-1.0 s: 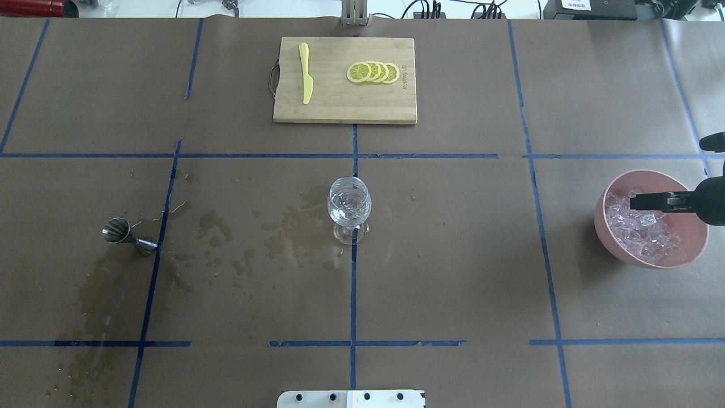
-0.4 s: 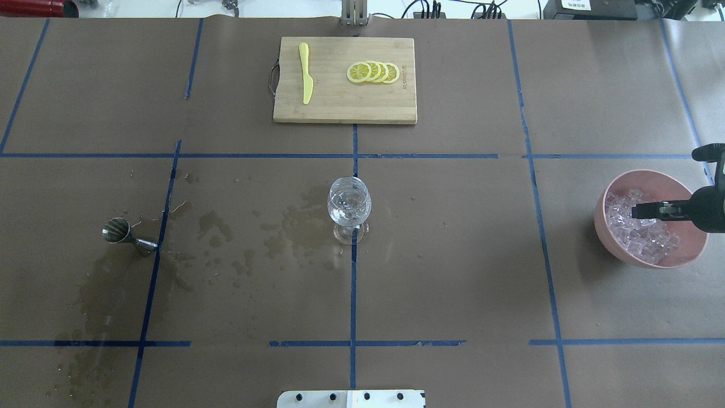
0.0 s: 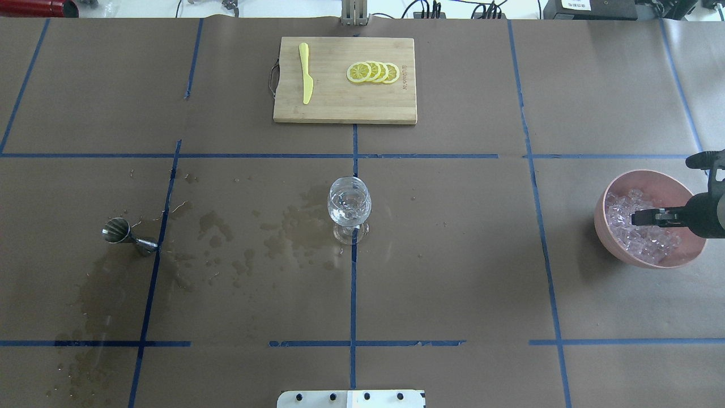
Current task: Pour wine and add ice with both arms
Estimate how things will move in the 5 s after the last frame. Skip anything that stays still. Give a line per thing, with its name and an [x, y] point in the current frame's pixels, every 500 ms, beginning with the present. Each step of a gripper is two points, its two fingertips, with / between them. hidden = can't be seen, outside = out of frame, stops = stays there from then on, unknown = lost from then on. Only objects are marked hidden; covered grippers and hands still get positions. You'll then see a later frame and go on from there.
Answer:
robot's right gripper: [634, 223]/[666, 223] [634, 228]/[658, 227] [639, 221]/[648, 221] [637, 192]/[646, 192] [590, 163]/[600, 163] [486, 161]/[498, 162] [390, 172]/[402, 173] [346, 184]/[358, 185] [342, 195]/[354, 195] [334, 196]/[364, 198] [350, 167]/[403, 170]

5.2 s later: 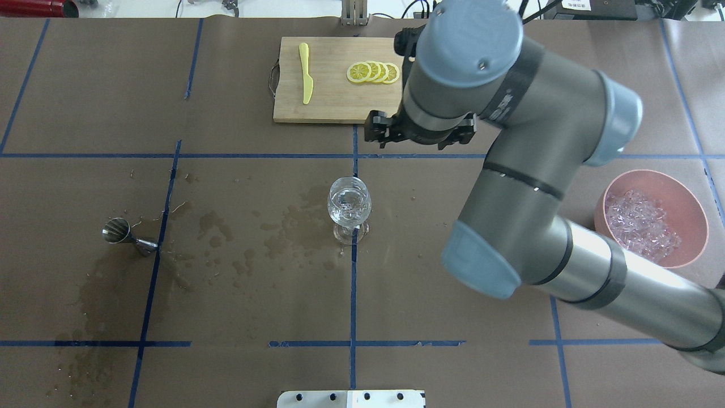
robot's right gripper: [384, 146]/[437, 148] [521, 100]/[571, 90] [674, 113]/[718, 93] outside outside outside outside outside outside outside outside

